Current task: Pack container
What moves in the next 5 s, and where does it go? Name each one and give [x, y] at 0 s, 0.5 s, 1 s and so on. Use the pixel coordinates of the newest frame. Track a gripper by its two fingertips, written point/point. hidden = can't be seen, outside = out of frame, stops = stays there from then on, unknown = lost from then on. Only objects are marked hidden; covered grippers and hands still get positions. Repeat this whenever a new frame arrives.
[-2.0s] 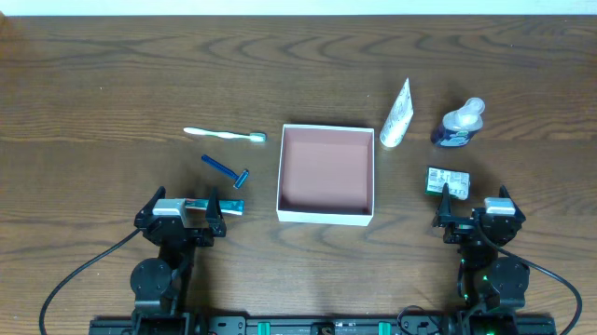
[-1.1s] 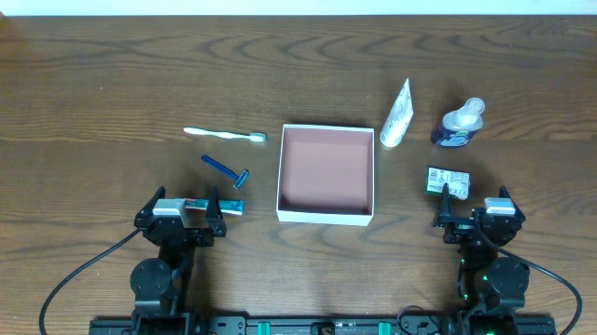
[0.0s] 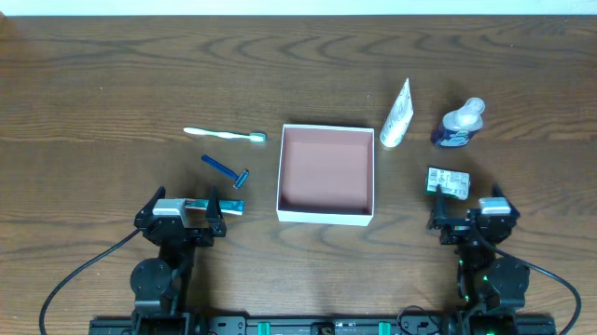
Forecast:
white tube: [397, 116] [397, 116] [397, 116] [403, 121] [406, 123] [400, 118] [396, 118] [398, 117] [404, 115] [405, 111] [382, 108]
robot's right gripper: [441, 186]/[493, 185] [430, 195]/[480, 188] [423, 134]/[471, 124] [371, 100]/[412, 87] [369, 102]/[413, 89] [367, 74]/[413, 61] [385, 92]/[420, 85] [390, 103]/[411, 102] [402, 104]/[402, 104] [417, 90]/[417, 90] [393, 92]/[393, 92]

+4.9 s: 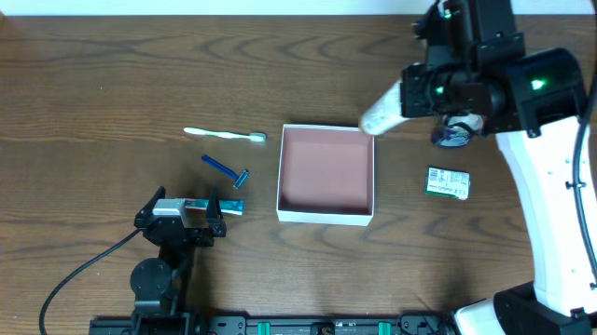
white tube: [393, 105] [340, 121] [317, 125] [304, 125] [301, 124] stops
robot's right gripper: [406, 89]/[406, 89] [348, 105]/[348, 105] [313, 113]/[313, 113] [306, 113]/[306, 113] [288, 108]/[310, 107] [269, 114]/[297, 111] [292, 113]/[326, 111] [350, 128]/[377, 128] [340, 159]/[364, 161] [346, 160]/[370, 160] [351, 155]/[375, 153]

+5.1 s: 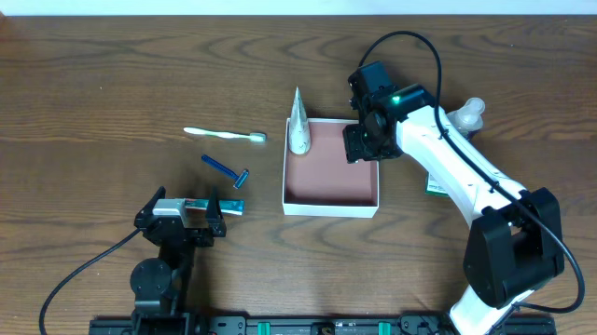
blue soap pump bottle: [459, 125] [459, 125] [459, 125] [459, 125] [459, 124] [457, 122] [456, 121] [454, 119] [453, 119] [451, 119] [437, 111]
robot's right gripper: [351, 154]/[375, 152] [353, 124]/[381, 121] [448, 86]/[485, 96] [472, 75]/[510, 80] [453, 95]/[484, 97] [448, 111]/[477, 113] [453, 109]/[474, 111] [454, 95]/[474, 97] [457, 97]/[470, 99] [456, 101]/[468, 104] [444, 85]/[457, 85]

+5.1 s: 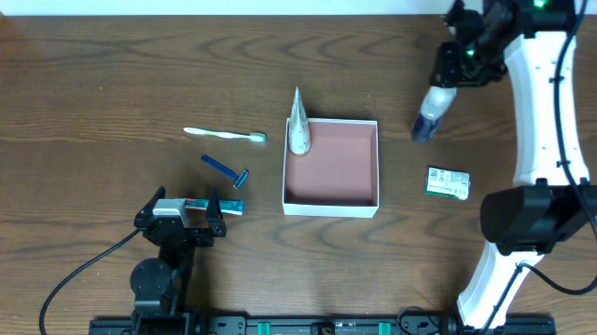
blue soap pump bottle: [435, 109] [377, 112] [337, 124] [329, 133] [323, 135] [320, 141] [319, 144] [320, 143] [319, 144] stops
robot's right gripper: [434, 81]/[447, 80] [368, 83]/[379, 79] [323, 95]/[333, 90] [315, 102]/[322, 98] [309, 103]/[317, 98] [301, 114]/[317, 104] [305, 117]/[321, 106] [345, 102]/[362, 96] [347, 136]/[358, 134] [332, 139]/[343, 137] [327, 131]/[338, 129]

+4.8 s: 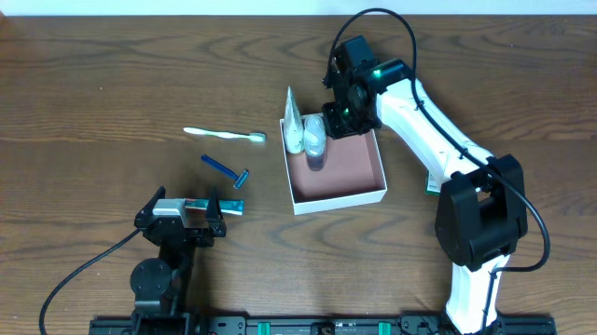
robot's right gripper: [328, 132]/[339, 130] [333, 131]/[343, 130] [359, 152]/[365, 151] [358, 168]/[362, 167] [364, 190]/[366, 189] [367, 188]/[372, 187] [362, 188]/[367, 187] [367, 196]/[370, 195] [362, 190]/[372, 187] [412, 148]/[460, 152] [437, 176]/[478, 191]

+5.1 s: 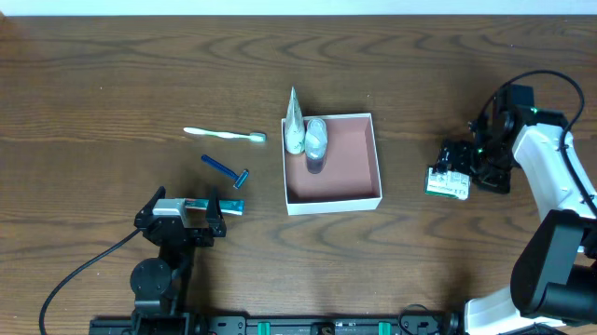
green and white soap packet: [448, 182] [448, 182] [448, 182] [447, 183] [440, 184] [440, 184] [407, 161] [373, 138] [354, 124] [356, 128] [356, 132]
robot's right gripper: [436, 171]/[476, 186] [436, 167]/[477, 178] [432, 170]/[472, 180] [429, 172]/[470, 179] [419, 177]/[458, 183] [422, 177]/[455, 181] [412, 147]/[443, 153] [360, 105]/[392, 108] [331, 116]/[366, 119] [336, 114]/[372, 119] [334, 119]/[370, 124]

